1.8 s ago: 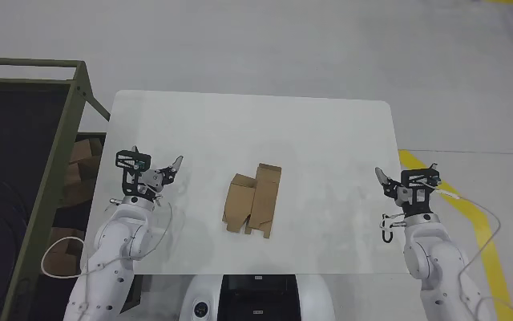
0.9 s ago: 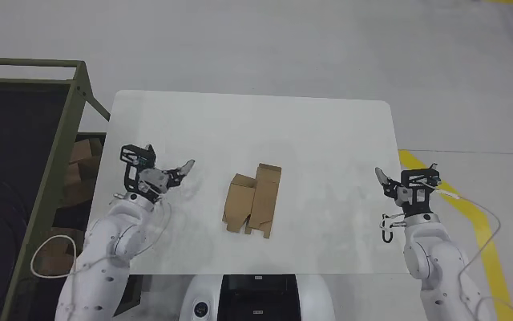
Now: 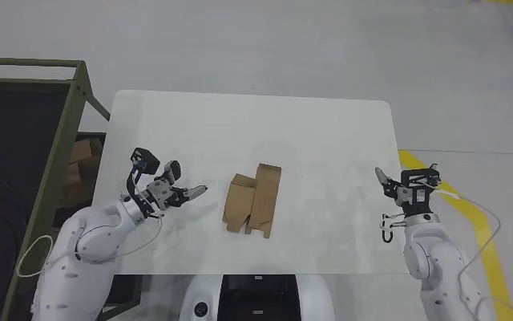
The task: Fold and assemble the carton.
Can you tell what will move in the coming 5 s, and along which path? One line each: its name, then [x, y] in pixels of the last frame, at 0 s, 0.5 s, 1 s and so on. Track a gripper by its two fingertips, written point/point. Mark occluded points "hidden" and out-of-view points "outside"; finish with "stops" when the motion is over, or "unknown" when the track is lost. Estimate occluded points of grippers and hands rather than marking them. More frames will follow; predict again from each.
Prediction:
brown cardboard carton: [252, 201] [252, 201] [252, 201] [252, 201] [252, 201] [253, 201] [254, 202] [254, 200] [251, 194] [247, 188] [247, 184]
robot's left gripper: [179, 165]/[207, 191] [200, 188]/[220, 205] [203, 195]/[224, 211] [222, 193]/[239, 202] [226, 198]/[239, 203] [230, 199]/[242, 201] [237, 201]/[242, 201] [240, 201]/[240, 201] [233, 195]/[233, 195] stops
robot's right gripper: [373, 169]/[427, 164] [373, 169]/[427, 164] [373, 169]/[427, 164] [373, 169]/[427, 164] [373, 169]/[427, 164] [373, 169]/[427, 164] [373, 169]/[427, 164] [373, 169]/[427, 164] [373, 169]/[427, 164] [372, 169]/[426, 164] [326, 193]/[364, 160]

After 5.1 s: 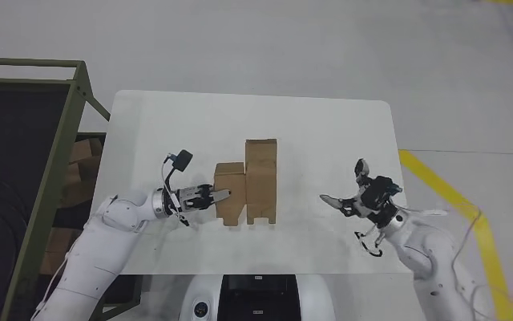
brown cardboard carton: [247, 185] [244, 185] [253, 185] [257, 185] [262, 185] [266, 184] [268, 187] [270, 190] [270, 198] [269, 199] [267, 203]
robot's left gripper: [231, 192]/[231, 192] [229, 193]/[229, 193] [236, 192]/[236, 193] [240, 192]/[240, 192] [245, 191]/[245, 192] [250, 191]/[250, 191] [250, 191]/[250, 191] [238, 171]/[236, 190] [231, 163]/[223, 188] [234, 161]/[226, 188] [244, 153]/[238, 180]
robot's right gripper: [318, 199]/[352, 161] [310, 209]/[333, 167] [298, 221]/[310, 177] [296, 218]/[297, 182] [289, 217]/[291, 183] [282, 214]/[282, 189] [277, 197]/[277, 196] [282, 197]/[282, 197] [281, 207]/[281, 206] [281, 207]/[281, 206] [279, 212]/[279, 212]

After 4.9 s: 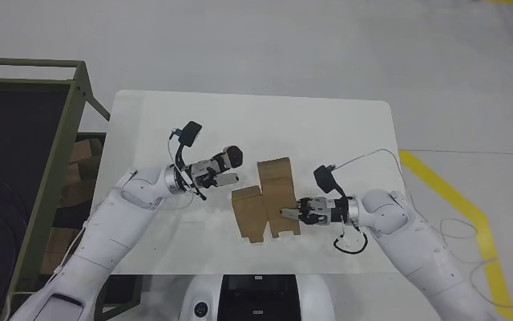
brown cardboard carton: [267, 203] [266, 204] [267, 204] [267, 204] [267, 203] [267, 199] [266, 196] [264, 182] [260, 167] [257, 151] [261, 150]
robot's left gripper: [241, 153]/[236, 181] [252, 155]/[247, 182] [265, 161]/[262, 184] [271, 166]/[270, 180] [273, 173]/[273, 179] [274, 176]/[274, 176] [271, 173]/[271, 173] [262, 167]/[262, 167] [257, 146]/[257, 146] [244, 124]/[244, 124] [246, 121]/[246, 122]
robot's right gripper: [279, 211]/[279, 211] [279, 212]/[279, 211] [279, 213]/[279, 213] [280, 213]/[280, 213] [280, 215]/[280, 214] [280, 215]/[280, 214] [290, 227]/[284, 198] [301, 211]/[302, 180] [302, 216]/[300, 184] [307, 217]/[299, 186] [292, 229]/[287, 193]

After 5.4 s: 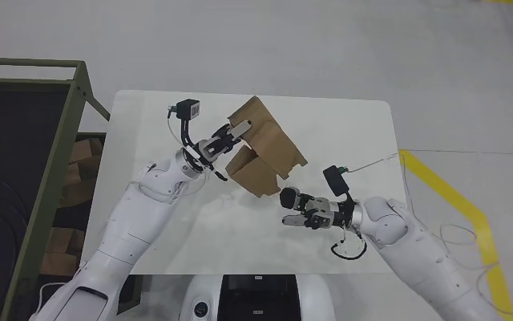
brown cardboard carton: [265, 150] [265, 151] [265, 151] [267, 152] [269, 154] [269, 155] [269, 156] [270, 157] [272, 159] [273, 160] [277, 163]
robot's left gripper: [251, 122]/[251, 122] [250, 122]/[250, 122] [251, 122]/[251, 122] [253, 123]/[253, 123] [255, 124]/[254, 124] [255, 125]/[255, 125] [257, 127]/[257, 127] [257, 128]/[257, 128] [256, 128]/[256, 128] [256, 129]/[256, 129] [253, 136]/[253, 136]
robot's right gripper: [284, 223]/[280, 195] [284, 211]/[281, 194] [280, 205]/[279, 191] [278, 208]/[276, 196] [278, 207]/[277, 195] [275, 203]/[275, 198] [276, 202]/[275, 199] [276, 202]/[276, 201] [283, 202]/[283, 202] [292, 203]/[292, 203] [300, 201]/[300, 201]

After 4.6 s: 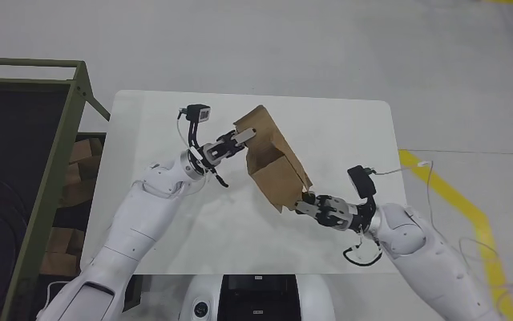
brown cardboard carton: [274, 161] [277, 164] [277, 164] [281, 171] [283, 181] [278, 201] [276, 208] [274, 209] [272, 213] [269, 217] [270, 216]
robot's left gripper: [256, 130]/[255, 130] [252, 136]/[252, 136] [251, 136]/[251, 136] [250, 130]/[236, 135] [227, 125]/[208, 141] [243, 152]/[224, 171] [244, 159]/[227, 179] [247, 165]/[233, 187] [250, 168]/[240, 193] stops
robot's right gripper: [294, 204]/[294, 203] [302, 200]/[302, 200] [303, 202]/[303, 202] [304, 202]/[303, 201] [304, 208]/[304, 208] [298, 225]/[297, 225] [297, 231]/[297, 231] [295, 231]/[295, 231] [294, 237]/[293, 236] stops

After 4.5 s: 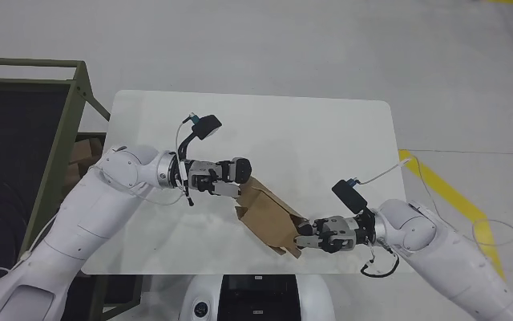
robot's left gripper: [250, 170]/[237, 195] [250, 170]/[237, 195] [243, 164]/[229, 184] [239, 187]/[228, 204] [241, 200]/[231, 219] [243, 211]/[234, 231] [245, 198]/[232, 217] [248, 204]/[235, 222] [246, 208]/[235, 226] [249, 214]/[237, 234] [258, 210]/[241, 225]

